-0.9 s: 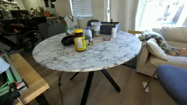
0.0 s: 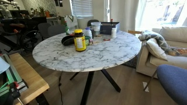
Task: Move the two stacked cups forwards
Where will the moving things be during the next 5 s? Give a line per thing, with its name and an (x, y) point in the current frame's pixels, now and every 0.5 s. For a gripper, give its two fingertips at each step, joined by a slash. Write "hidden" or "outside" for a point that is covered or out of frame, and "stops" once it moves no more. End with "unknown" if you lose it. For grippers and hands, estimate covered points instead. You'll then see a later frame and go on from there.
stacked clear plastic cups: (96, 29) (96, 29) (96, 29) (96, 29) (96, 29) (97, 29) (97, 29) (97, 29) (98, 27) (98, 19) (91, 9)
gripper: (61, 7)/(57, 6) (81, 12)/(78, 11) (92, 18)/(88, 18) (92, 19)/(90, 19) (94, 25)/(93, 24) (97, 22)/(96, 20) (95, 25)/(94, 23) (96, 25)/(96, 25) (97, 24)/(97, 24) (100, 13)/(100, 13) outside

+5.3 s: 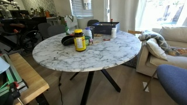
stacked clear plastic cups: (87, 3) (74, 2) (62, 1) (51, 2) (48, 10) (45, 17) (45, 25) (47, 30) (50, 31) (53, 30) (53, 32)
gripper: outside outside outside outside (43, 4)/(42, 4) (42, 6)/(42, 6) (47, 20)/(47, 20) (48, 25)/(48, 25) (51, 26)/(51, 26) (53, 24)/(53, 24) (53, 25)/(52, 25)

